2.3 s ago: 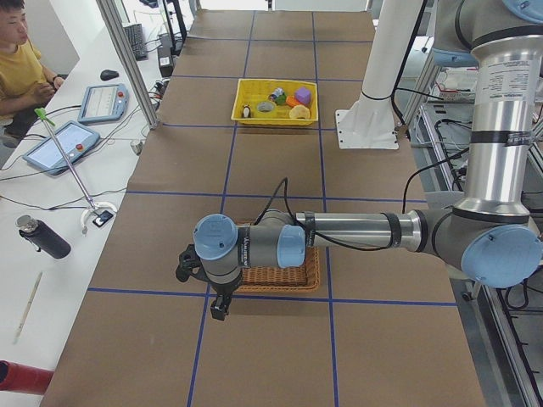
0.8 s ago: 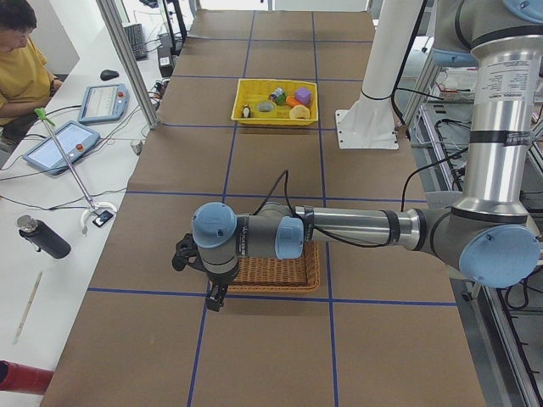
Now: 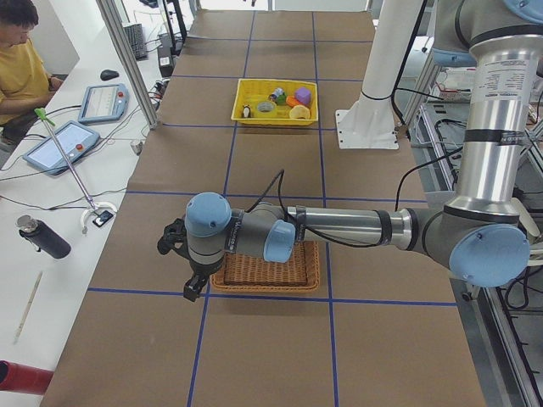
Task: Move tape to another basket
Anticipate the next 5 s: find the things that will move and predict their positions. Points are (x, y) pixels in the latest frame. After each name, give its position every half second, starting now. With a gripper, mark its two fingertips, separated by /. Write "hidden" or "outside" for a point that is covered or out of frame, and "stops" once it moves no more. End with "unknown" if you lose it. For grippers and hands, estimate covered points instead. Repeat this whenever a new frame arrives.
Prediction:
yellow tape roll: (266, 109) (266, 109) (266, 109) (266, 109) (266, 109) (266, 109) (265, 107) (264, 102) (262, 98) (257, 94) (244, 107)
robot's left gripper: (197, 294)/(215, 266) (194, 299)/(213, 271) (194, 303)/(213, 275) (194, 309)/(213, 281) (194, 316)/(213, 288) (194, 317)/(213, 288) (194, 317)/(213, 288) (194, 316)/(213, 288) (193, 314)/(212, 286) (187, 300)/(208, 274) (177, 265)/(200, 243)
robot's right gripper: (252, 10)/(245, 6) (248, 29)/(240, 25) (251, 62)/(245, 56) (259, 85)/(254, 77) (267, 100)/(262, 91) (265, 107)/(261, 99) (265, 108)/(262, 102) (263, 105)/(262, 103) (259, 93)/(258, 91) (254, 89)/(253, 87) (246, 95)/(246, 93)

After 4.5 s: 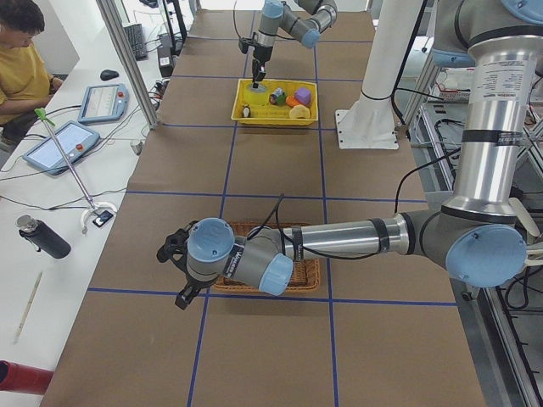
yellow tape roll: (257, 94) (244, 107) (235, 118) (237, 124) (238, 130) (240, 133) (241, 133) (241, 134) (241, 134) (240, 135) (242, 146)
robot's left gripper: (186, 299)/(208, 273) (177, 264)/(199, 241) (187, 217)/(206, 196) (201, 179)/(218, 160) (212, 150)/(227, 130) (216, 139)/(230, 118) (221, 138)/(235, 118) (226, 137)/(235, 123) (226, 136)/(235, 124) (226, 137)/(234, 125) (226, 142)/(234, 131)
robot's right gripper: (254, 89)/(253, 87) (246, 96)/(245, 94) (230, 113)/(230, 111) (233, 121)/(233, 118) (236, 123)/(236, 120) (238, 123)/(237, 121) (238, 123)/(237, 121) (238, 122)/(237, 120) (242, 122)/(238, 114) (246, 114)/(241, 108) (243, 107)/(238, 101)

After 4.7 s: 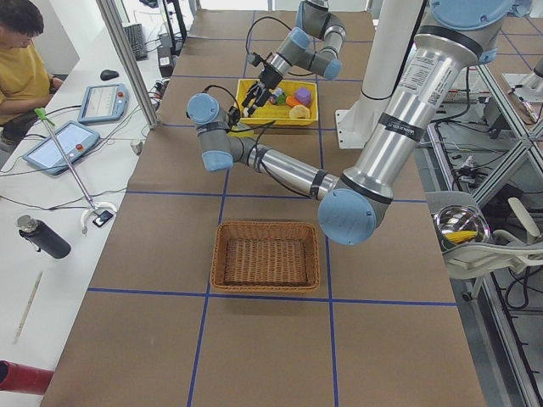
yellow tape roll: (240, 135) (243, 151) (245, 167) (250, 183) (265, 199) (275, 215) (278, 231) (276, 242) (273, 250) (270, 257) (270, 257)
robot's left gripper: (226, 138)/(234, 126) (226, 145)/(234, 134) (226, 162)/(233, 149) (238, 191)/(244, 177) (260, 212)/(262, 197) (273, 231)/(275, 215) (276, 248)/(278, 233) (275, 256)/(276, 240) (269, 260)/(272, 239) (255, 263)/(259, 236) (227, 268)/(237, 239)
robot's right gripper: (247, 112)/(242, 106) (236, 104)/(232, 97) (216, 82)/(214, 74) (213, 59)/(212, 51) (223, 35)/(219, 25) (244, 15)/(239, 7) (254, 8)/(248, 0) stops

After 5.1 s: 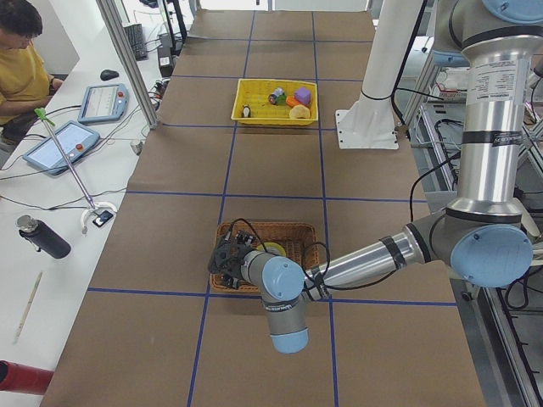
robot's left gripper: (222, 270)/(233, 241) (190, 293)/(208, 267) (169, 327)/(191, 305) (173, 360)/(193, 334) (201, 353)/(216, 322) (226, 324)/(233, 292) (226, 313)/(233, 281) (223, 308)/(231, 277) (223, 308)/(231, 277) (223, 309)/(231, 277) (228, 312)/(236, 280)
robot's right gripper: (258, 10)/(252, 2) (259, 10)/(253, 3) (259, 10)/(253, 3) (260, 10)/(254, 3) (261, 11)/(255, 4) (263, 11)/(257, 4) (266, 8)/(261, 1) stops

